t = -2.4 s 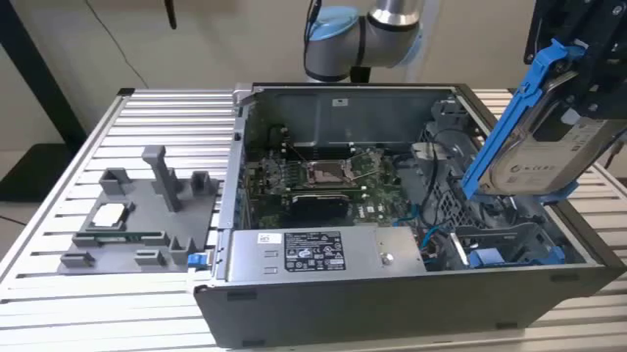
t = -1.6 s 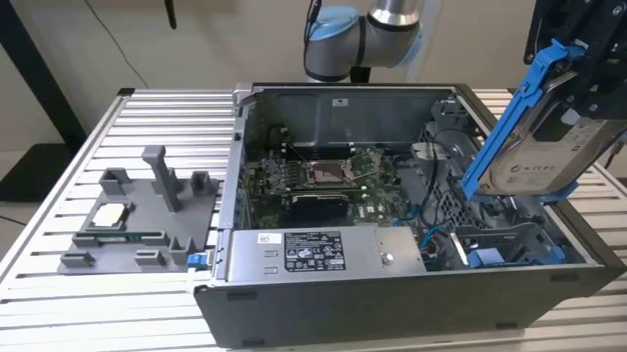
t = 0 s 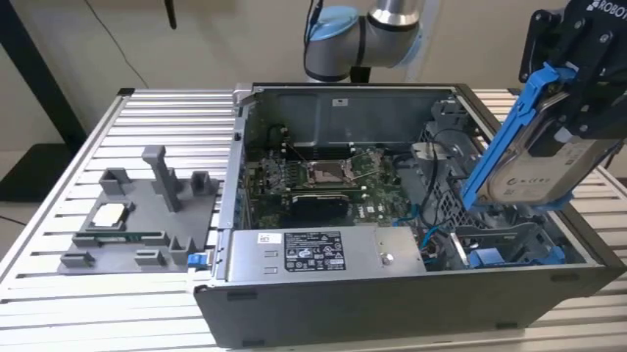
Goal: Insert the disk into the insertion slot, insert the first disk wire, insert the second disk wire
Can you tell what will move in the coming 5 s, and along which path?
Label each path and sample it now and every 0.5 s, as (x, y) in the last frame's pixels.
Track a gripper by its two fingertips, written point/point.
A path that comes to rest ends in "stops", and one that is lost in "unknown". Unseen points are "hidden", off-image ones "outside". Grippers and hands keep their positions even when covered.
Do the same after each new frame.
hard disk in blue caddy: (552, 150) (550, 155) (548, 161) (546, 166) (544, 171) (542, 175) (540, 179) (538, 183) (536, 186) (535, 189) (533, 193)
gripper: (524, 138)/(538, 154) (524, 143)/(538, 159) (522, 149)/(536, 164) (520, 153)/(534, 169) (519, 157)/(532, 173) (518, 161)/(532, 177) (517, 165)/(530, 180) (515, 168)/(528, 184) (515, 172)/(528, 188) (514, 175)/(526, 191) (513, 179)/(525, 195)

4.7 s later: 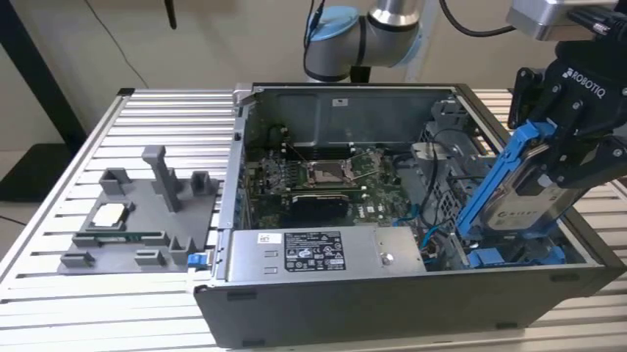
hard disk in blue caddy: (534, 191) (533, 194) (532, 196) (530, 199) (528, 202) (526, 206) (522, 210) (520, 213) (512, 227) (493, 256) (489, 262)
gripper: (513, 177)/(526, 193) (513, 180)/(525, 196) (513, 182)/(525, 198) (512, 185)/(524, 200) (510, 188)/(522, 204) (506, 193)/(518, 209) (503, 198)/(514, 214) (500, 202)/(511, 218) (500, 202)/(511, 218) (499, 198)/(514, 220) (502, 193)/(517, 215)

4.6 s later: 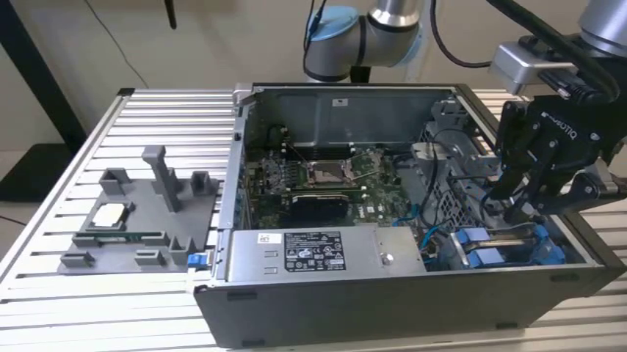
gripper: (500, 198)/(514, 219) (502, 192)/(518, 213) (501, 188)/(515, 209) (497, 182)/(512, 202) (495, 177)/(508, 197) (492, 173)/(505, 193) (490, 172)/(503, 192) stops

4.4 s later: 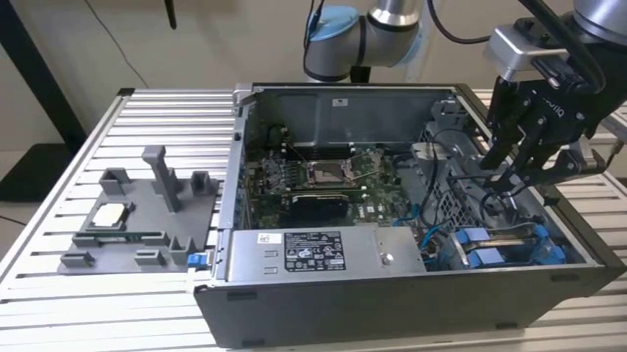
black disk wire: (470, 177) (470, 177) (470, 177) (470, 177) (470, 177) (471, 178) (472, 179) (475, 180) (478, 182) stops
gripper: (489, 168)/(501, 188) (488, 169)/(501, 189) (490, 173)/(498, 187) (490, 174)/(498, 186) (492, 176)/(496, 184) (493, 178)/(497, 184) (495, 182)/(500, 188) (499, 186)/(503, 192) (503, 190)/(507, 196) (508, 193)/(512, 199) (512, 195)/(516, 201)

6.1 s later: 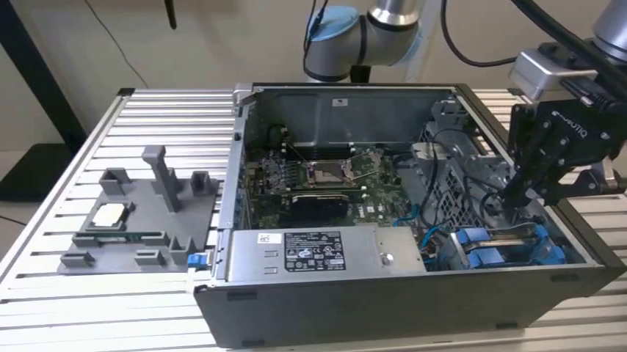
black disk wire: (484, 184) (485, 185) (487, 185) (489, 186) (490, 186) (492, 186) stops
gripper: (512, 197)/(517, 203) (514, 199)/(518, 205) (514, 202)/(519, 208) (517, 206)/(521, 212) (518, 210)/(523, 216) (519, 212)/(523, 218) (520, 214)/(524, 220) (520, 216)/(525, 222) stops

